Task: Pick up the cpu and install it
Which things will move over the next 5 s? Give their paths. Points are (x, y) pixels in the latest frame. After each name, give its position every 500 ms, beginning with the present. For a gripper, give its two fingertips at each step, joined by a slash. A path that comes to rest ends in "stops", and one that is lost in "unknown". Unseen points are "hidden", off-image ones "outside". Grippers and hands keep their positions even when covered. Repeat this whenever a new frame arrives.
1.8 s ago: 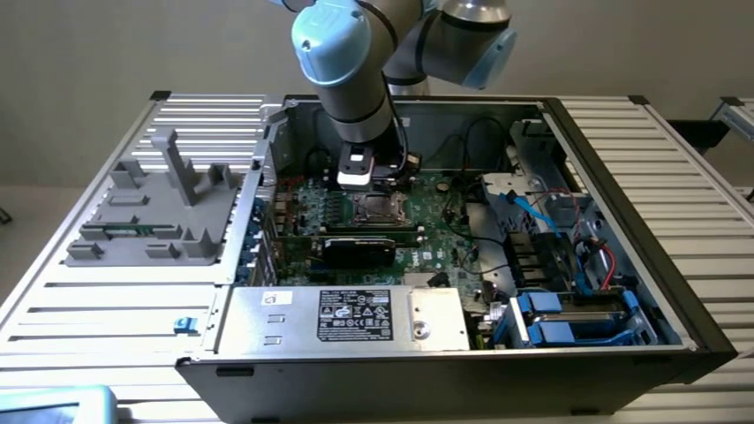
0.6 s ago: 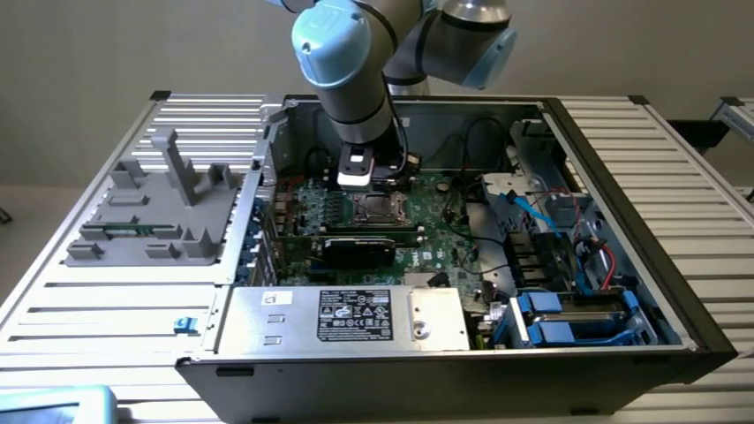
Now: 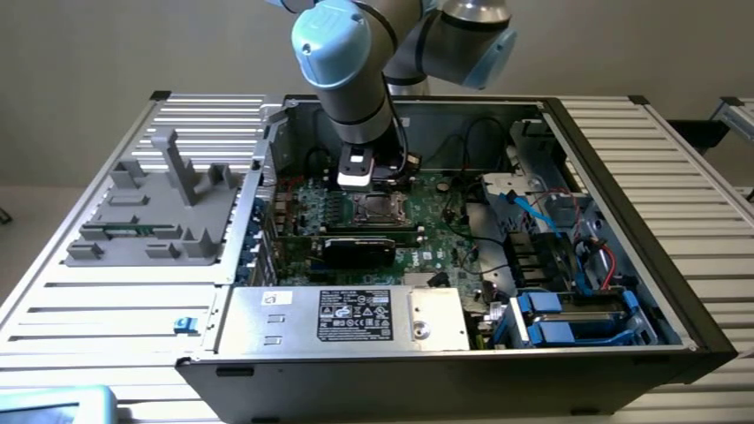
gripper: (389, 189)/(389, 189) (389, 188)/(389, 188) (389, 186)/(389, 186) (389, 180)/(389, 180) (389, 173)/(389, 173) (384, 174)/(384, 174) (380, 177)/(380, 177) (379, 172)/(379, 173) (379, 166)/(379, 166) stops

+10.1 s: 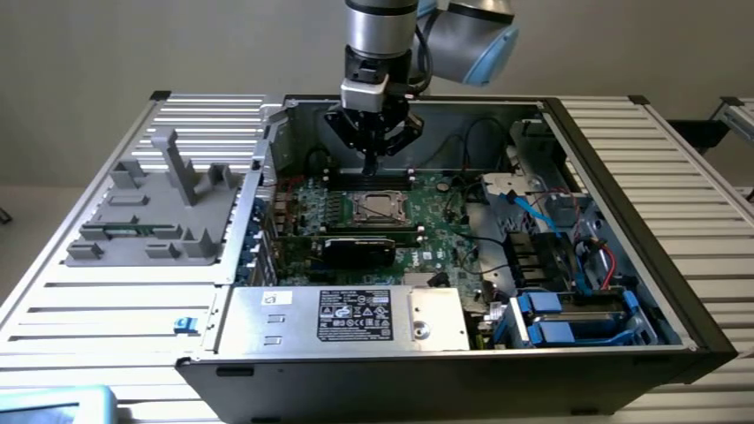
gripper: (371, 173)/(371, 173) (371, 173)/(371, 173) (370, 173)/(371, 173) (370, 173)/(371, 173) (370, 174)/(370, 174) (362, 174)/(363, 174) (359, 175)/(359, 175) (356, 178)/(356, 178) stops

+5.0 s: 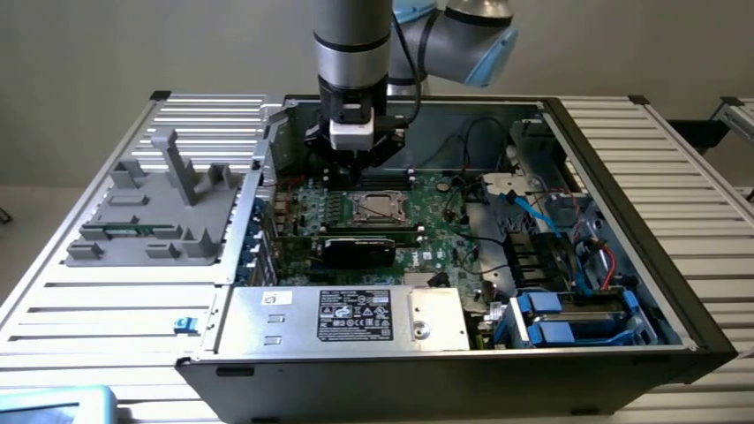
gripper: (356, 183)/(356, 183) (356, 183)/(356, 183) (355, 185)/(356, 185) (355, 190)/(355, 190) (357, 193)/(358, 193) (358, 195)/(358, 195) (358, 198)/(358, 198) (358, 202)/(358, 202) (358, 204)/(358, 204) stops

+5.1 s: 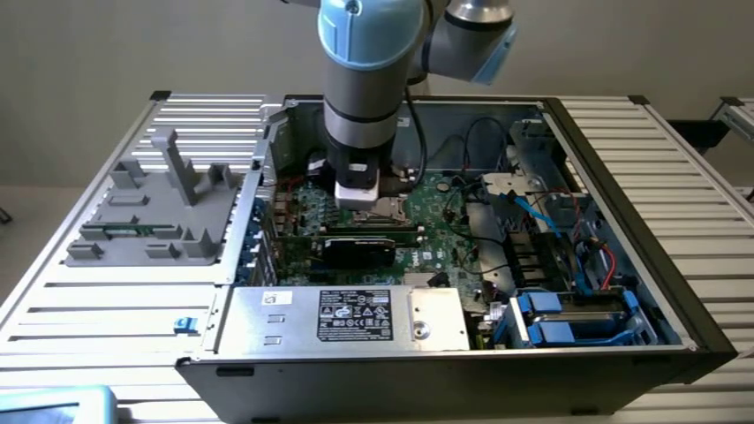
gripper: (354, 207)/(355, 207) (354, 211)/(354, 211) (352, 213)/(353, 213) (351, 216)/(351, 216) (348, 218)/(349, 218) stops

